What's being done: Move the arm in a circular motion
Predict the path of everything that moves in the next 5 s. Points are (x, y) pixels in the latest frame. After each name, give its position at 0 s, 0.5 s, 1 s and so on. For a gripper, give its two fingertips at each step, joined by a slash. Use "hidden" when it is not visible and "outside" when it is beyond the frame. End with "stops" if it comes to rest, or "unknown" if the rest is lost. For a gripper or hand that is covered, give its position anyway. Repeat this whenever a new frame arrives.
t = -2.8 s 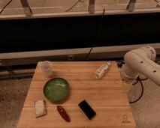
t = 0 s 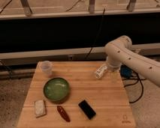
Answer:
robot's right gripper: (112, 81)/(106, 66) (103, 79)/(96, 64) (98, 79)/(89, 65) (95, 82)/(85, 68) (92, 87)/(82, 71) (94, 88)/(84, 72) (98, 91)/(87, 75) (102, 92)/(91, 75) (106, 93)/(95, 76) (109, 92)/(98, 75) (109, 91)/(98, 74)

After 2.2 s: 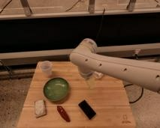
robot's right gripper: (92, 88)/(82, 72) (95, 90)/(84, 73) (99, 92)/(88, 75) (105, 92)/(93, 75) (108, 92)/(96, 75) (109, 92)/(98, 75) (109, 91)/(98, 74) (110, 90)/(98, 74) stops

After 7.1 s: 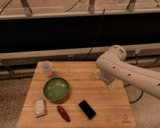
robot's right gripper: (110, 91)/(97, 75) (110, 86)/(97, 72) (107, 81)/(95, 68) (96, 81)/(83, 69) (87, 86)/(72, 75) (89, 99)/(70, 89) (105, 104)/(85, 91) (124, 103)/(104, 87) (128, 91)/(112, 77) (122, 81)/(108, 69) (111, 77)/(98, 67)

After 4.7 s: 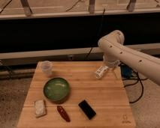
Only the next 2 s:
robot's right gripper: (117, 79)/(104, 67) (108, 77)/(95, 67) (101, 79)/(87, 69) (85, 85)/(69, 77) (82, 99)/(62, 92)

